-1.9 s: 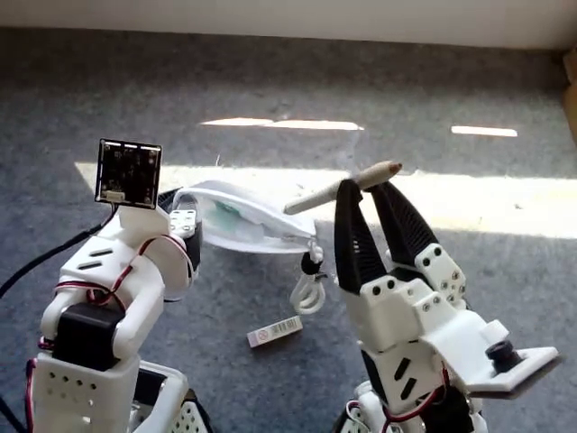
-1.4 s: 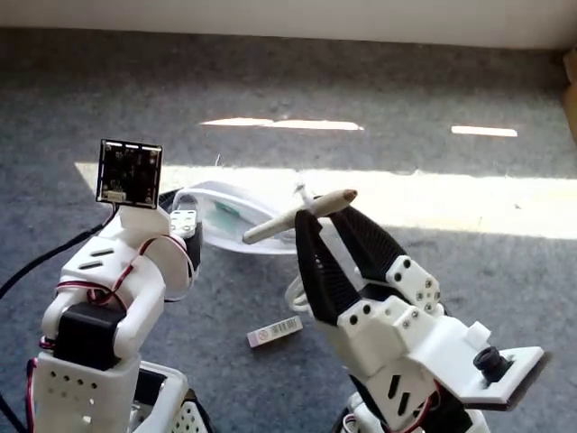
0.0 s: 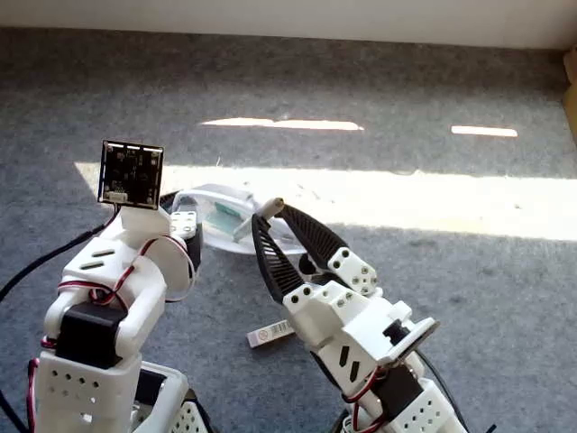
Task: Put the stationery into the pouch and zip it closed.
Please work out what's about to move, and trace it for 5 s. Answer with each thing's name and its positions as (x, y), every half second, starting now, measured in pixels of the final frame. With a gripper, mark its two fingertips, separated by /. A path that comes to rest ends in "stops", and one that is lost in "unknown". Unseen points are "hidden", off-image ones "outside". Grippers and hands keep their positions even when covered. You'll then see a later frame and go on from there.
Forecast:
translucent white zipper pouch: (246, 212) (246, 212) (224, 205) (199, 200) (174, 196) (159, 192) stops
beige pen: (258, 219) (237, 219) (220, 211) (197, 205) (174, 199) (160, 195) stops
green and white marker: (239, 216) (237, 216) (216, 208) (194, 200) (172, 191) (158, 186) stops
left gripper: (187, 191)/(192, 197) (187, 191)/(192, 197) (164, 186)/(170, 190) (138, 186)/(145, 190) (113, 186)/(119, 190) (96, 186)/(102, 189) stops
right gripper: (256, 216)/(277, 206) (255, 215)/(278, 191) (289, 198)/(312, 184) (279, 226)/(301, 211) (269, 254)/(290, 238) (263, 292)/(284, 274) (265, 337)/(285, 313) (271, 344)/(288, 318) (279, 341)/(295, 317) (287, 332)/(305, 312) (314, 303)/(332, 290)

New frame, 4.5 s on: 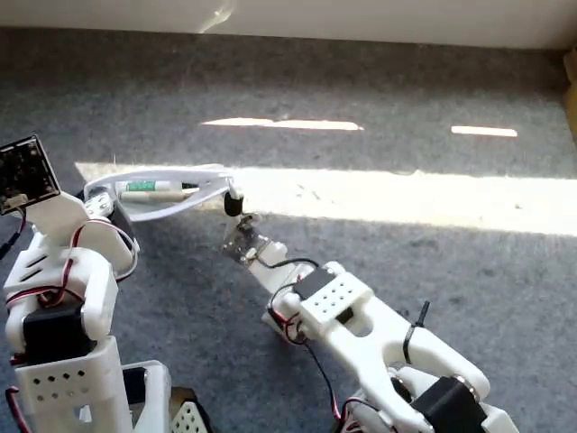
translucent white zipper pouch: (158, 192) (158, 192) (158, 191) (158, 189) (158, 189) (158, 189) (158, 189) (166, 191) (177, 193) (183, 194) (205, 197)
beige pen: (159, 196) (159, 196) (158, 195) (158, 193) (158, 193) (158, 193) (158, 193) (164, 195) (171, 197) (176, 199) (197, 201)
eraser with barcode sleeve: hidden hidden hidden hidden hidden hidden hidden hidden hidden (297, 214) (254, 214)
green and white marker: (157, 186) (157, 186) (157, 185) (156, 183) (156, 183) (156, 183) (156, 183) (163, 185) (173, 188) (178, 190) (200, 191)
left gripper: (95, 186)/(101, 189) (95, 186)/(101, 189) (94, 185)/(101, 189) (94, 185)/(100, 189) (94, 185)/(100, 189) (94, 185)/(100, 189) (94, 185)/(100, 189) (101, 183)/(107, 187) (110, 180)/(117, 184) (116, 181)/(124, 184) (144, 181)/(150, 186)
right gripper: (287, 332)/(305, 312) (314, 303)/(332, 290) (314, 303)/(332, 290) (313, 303)/(331, 290) (313, 300)/(329, 289) (315, 294)/(329, 285) (318, 291)/(331, 282) (323, 268)/(338, 260) (323, 235)/(341, 228) (286, 217)/(308, 209) (241, 221)/(265, 209)

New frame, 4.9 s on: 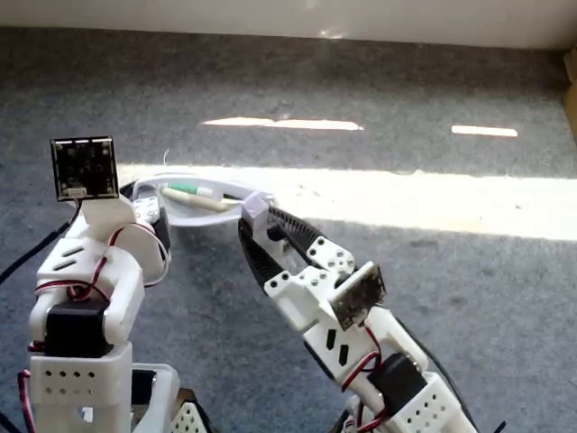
translucent white zipper pouch: (204, 197) (209, 199) (215, 201) (219, 203) (218, 201) (219, 199) (222, 200) (222, 208) (222, 209) (221, 210) (215, 205)
beige pen: (196, 200) (201, 202) (206, 203) (210, 205) (210, 204) (211, 202) (213, 202) (216, 208) hidden hidden hidden
eraser with barcode sleeve: (255, 214) (251, 216) (247, 218) (245, 219) (252, 203) (257, 185) (258, 187) (240, 224) (224, 216) (217, 224) (211, 212)
green and white marker: (200, 191) hidden hidden hidden hidden (215, 192) (217, 193) hidden hidden hidden hidden
left gripper: (142, 181)/(149, 186) (149, 182)/(156, 186) (156, 182)/(162, 187) (161, 182)/(168, 188) (162, 182)/(168, 188) (163, 182)/(170, 188) (166, 183)/(172, 189) (166, 183)/(172, 189) (166, 183)/(172, 189) (167, 184)/(173, 189) (156, 182)/(162, 188)
right gripper: (243, 220)/(266, 208) (237, 222)/(262, 209) (232, 225)/(258, 210) (229, 225)/(257, 210) (237, 209)/(264, 197) (241, 192)/(270, 181) (240, 194)/(275, 170) (219, 229)/(253, 202) (211, 226)/(243, 195) (206, 244)/(237, 208) (225, 235)/(256, 201)

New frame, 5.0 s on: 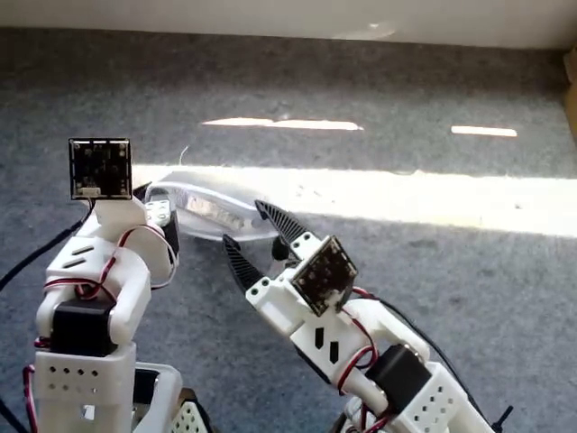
right gripper: (225, 235)/(256, 201) (263, 227)/(298, 203) (233, 227)/(256, 213) (204, 226)/(214, 224) (255, 214)/(263, 212) (266, 228)/(285, 215) (271, 239)/(305, 216) (267, 241)/(311, 215) (264, 242)/(301, 220) (264, 244)/(295, 228) (264, 245)/(289, 235)

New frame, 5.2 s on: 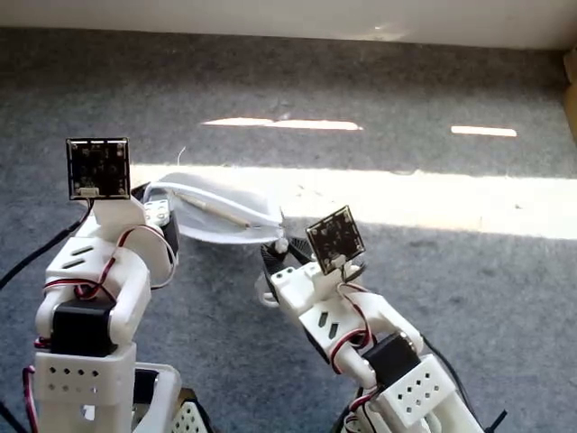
translucent white zipper pouch: (215, 206) (239, 200) (263, 194) (287, 191) (310, 198) (326, 231) (344, 215) (359, 203) (366, 204) (371, 216) (371, 221)
beige pen: (214, 211) (236, 208) (258, 204) (278, 204) (298, 207) (323, 212) (331, 202) (338, 195) (344, 197) (353, 207) (353, 209)
green and white marker: hidden hidden hidden hidden hidden (320, 200) (326, 192) (330, 187) hidden hidden hidden
left gripper: (155, 182)/(161, 188) (188, 184)/(218, 196) (222, 185)/(274, 203) (248, 198)/(309, 225) (262, 213)/(323, 248) (249, 206)/(313, 236) (241, 212)/(302, 249) (236, 220)/(296, 261) (256, 228)/(309, 274) (276, 227)/(322, 272) (296, 241)/(331, 294)
right gripper: (264, 246)/(287, 238) (258, 272)/(277, 263) (252, 297)/(267, 288) (251, 308)/(265, 298) (254, 307)/(269, 297) (259, 293)/(275, 282) (286, 269)/(304, 259) (308, 250)/(324, 243) (324, 245)/(340, 238) (331, 259)/(349, 252) (334, 267)/(352, 260)

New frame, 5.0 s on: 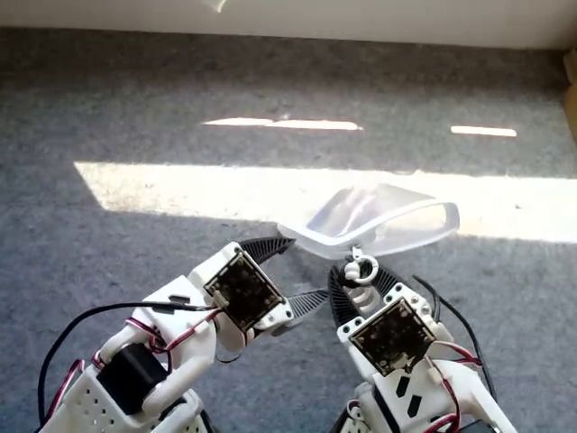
translucent white zipper pouch: (371, 221) (367, 230) (362, 239) (358, 247) (356, 248) (353, 241) (353, 234) (351, 221) (352, 220) (355, 223) (356, 223)
left gripper: (296, 241)/(331, 294) (301, 245)/(331, 296) (306, 249)/(332, 298) (311, 252)/(331, 296) (315, 254)/(327, 281) (321, 262)/(325, 278) (317, 256)/(321, 270) (310, 244)/(316, 257) stops
right gripper: (334, 267)/(352, 260) (330, 275)/(348, 267) (327, 284)/(345, 275) (325, 290)/(343, 281) (325, 290)/(343, 281) (325, 290)/(343, 281) (334, 271)/(352, 262) (355, 233)/(373, 224) (379, 213)/(396, 206) (412, 199)/(428, 198) (450, 188)/(460, 189)

